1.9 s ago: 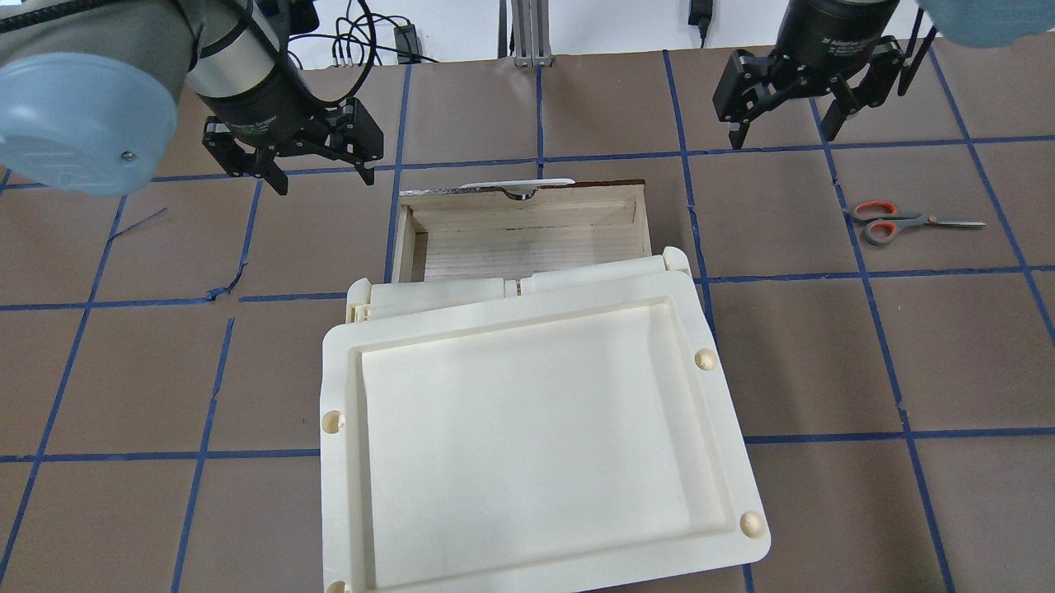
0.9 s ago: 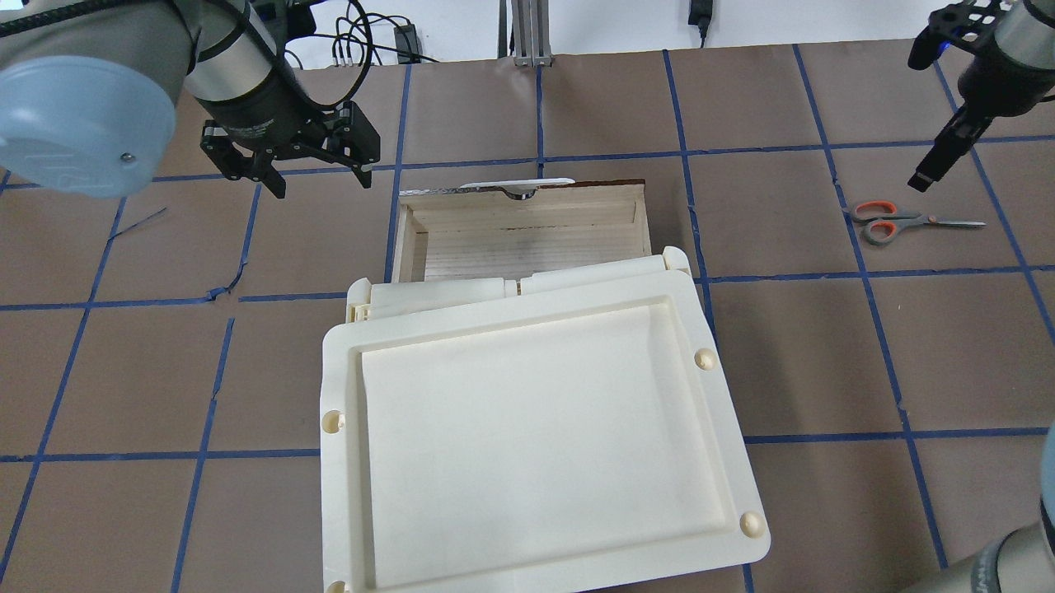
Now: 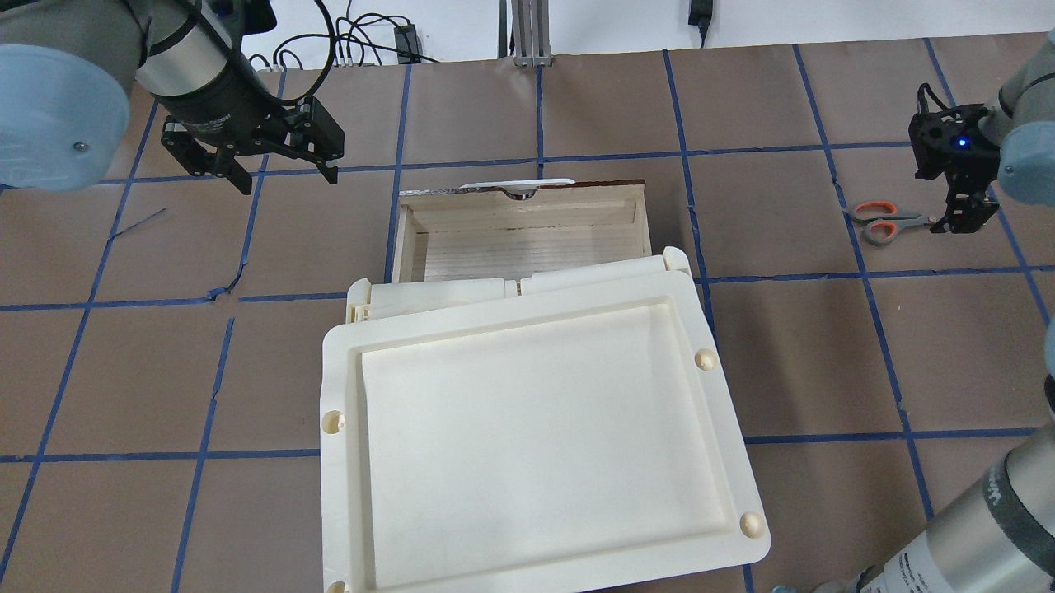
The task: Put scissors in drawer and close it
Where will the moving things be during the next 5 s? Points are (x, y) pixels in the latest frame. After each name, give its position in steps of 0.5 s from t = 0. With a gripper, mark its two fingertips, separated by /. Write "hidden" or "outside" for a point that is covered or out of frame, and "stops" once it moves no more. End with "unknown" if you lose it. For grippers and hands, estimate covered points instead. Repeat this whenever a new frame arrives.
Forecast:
orange and grey scissors: (908, 221) (908, 221) (908, 221) (908, 221) (908, 221) (908, 221) (913, 230) (898, 208) (856, 151) (764, 119) (630, 151)
robot's right gripper: (938, 227)/(925, 177) (944, 247)/(926, 197) (938, 250)/(923, 203) (930, 246)/(919, 204) (927, 245)/(916, 205) (924, 246)/(914, 209) (919, 238)/(914, 219) (921, 214)/(918, 195) (895, 159)/(893, 138) (771, 127)/(771, 103) (623, 166)/(625, 141)

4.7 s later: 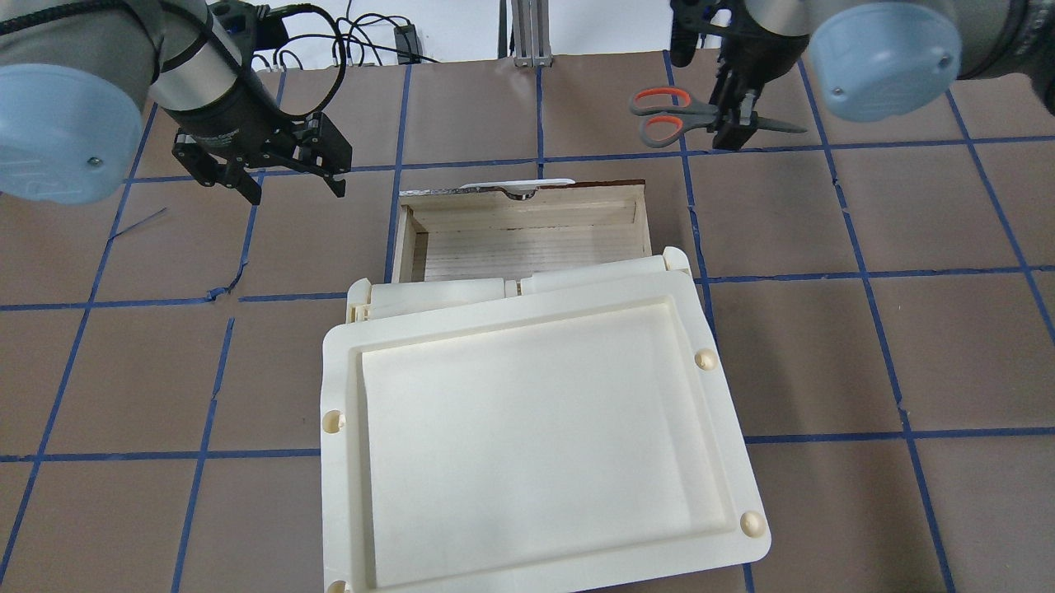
orange and grey scissors: (707, 119) (585, 169) (526, 207) (517, 220) (508, 235) (503, 244) (504, 249) (504, 252) (504, 254) stops
robot's right gripper: (710, 135)/(711, 112) (589, 185)/(591, 161) (537, 223)/(539, 200) (524, 239)/(526, 216) (520, 251)/(522, 229) (516, 261)/(518, 239) (518, 265)/(520, 244) (519, 267)/(521, 246) (517, 270)/(520, 249) (515, 276)/(520, 242) (526, 237)/(534, 177)

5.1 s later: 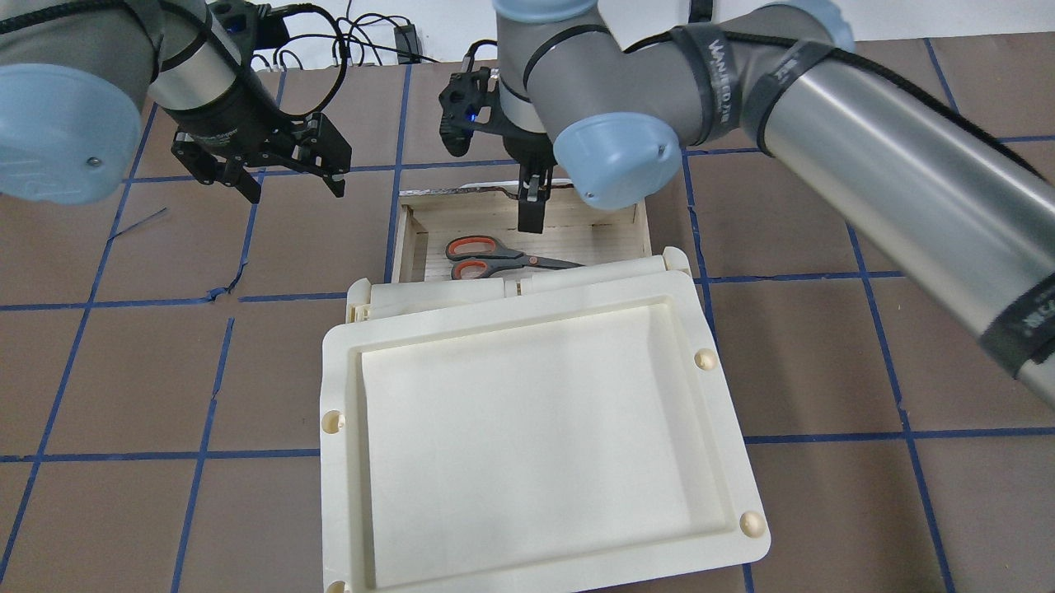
orange and grey scissors: (508, 260) (508, 260) (508, 260) (508, 260) (508, 260) (508, 260) (508, 260) (506, 262) (503, 265) (498, 271) (493, 277)
wooden drawer with white handle: (521, 241) (521, 241) (521, 241) (521, 241) (521, 241) (521, 241) (521, 241) (520, 243) (518, 247) (514, 253) (511, 259)
robot's left gripper: (262, 195)/(338, 188) (260, 199)/(336, 191) (286, 173)/(355, 165) (333, 143)/(392, 131) (354, 155)/(409, 140) (362, 174)/(417, 159) (367, 200)/(422, 183) (367, 212)/(423, 193) (365, 221)/(422, 201) (362, 232)/(420, 213) (364, 248)/(422, 228)
robot's right gripper: (537, 224)/(546, 163) (691, 160)/(719, 100) (773, 143)/(842, 103) (760, 151)/(852, 136) (764, 166)/(856, 156) (757, 157)/(846, 150) (766, 158)/(859, 150) stops

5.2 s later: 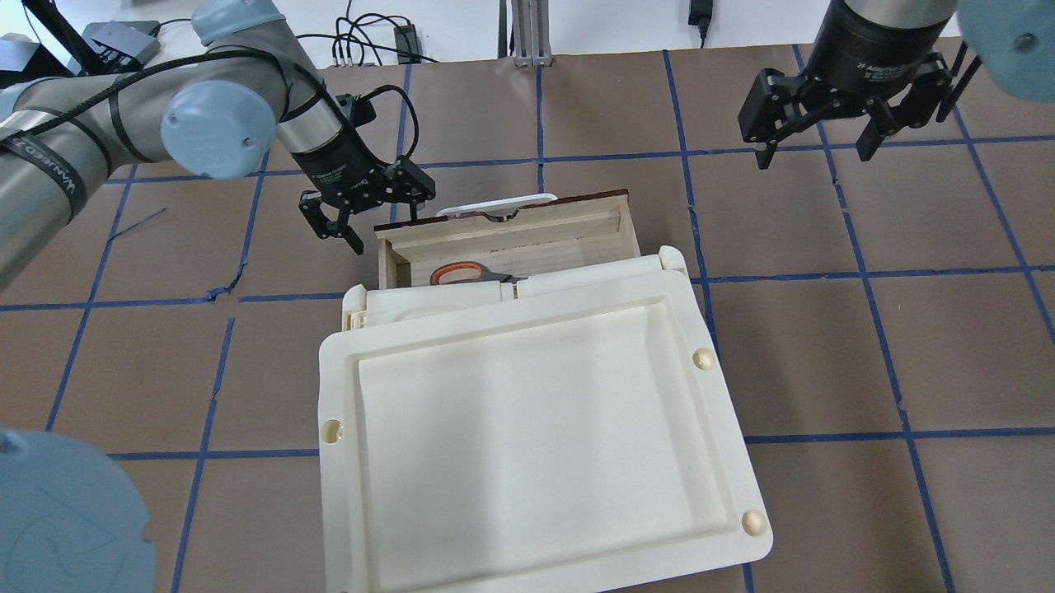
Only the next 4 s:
wooden drawer with white handle: (509, 262) (511, 277) (513, 301) (514, 313) hidden hidden hidden hidden hidden
robot's left gripper: (363, 255)/(421, 233) (361, 271)/(421, 249) (361, 292)/(422, 267) (361, 305)/(423, 280) (357, 325)/(421, 300) (355, 337)/(421, 312) (356, 311)/(419, 286) (322, 208)/(386, 184) (261, 198)/(334, 178)

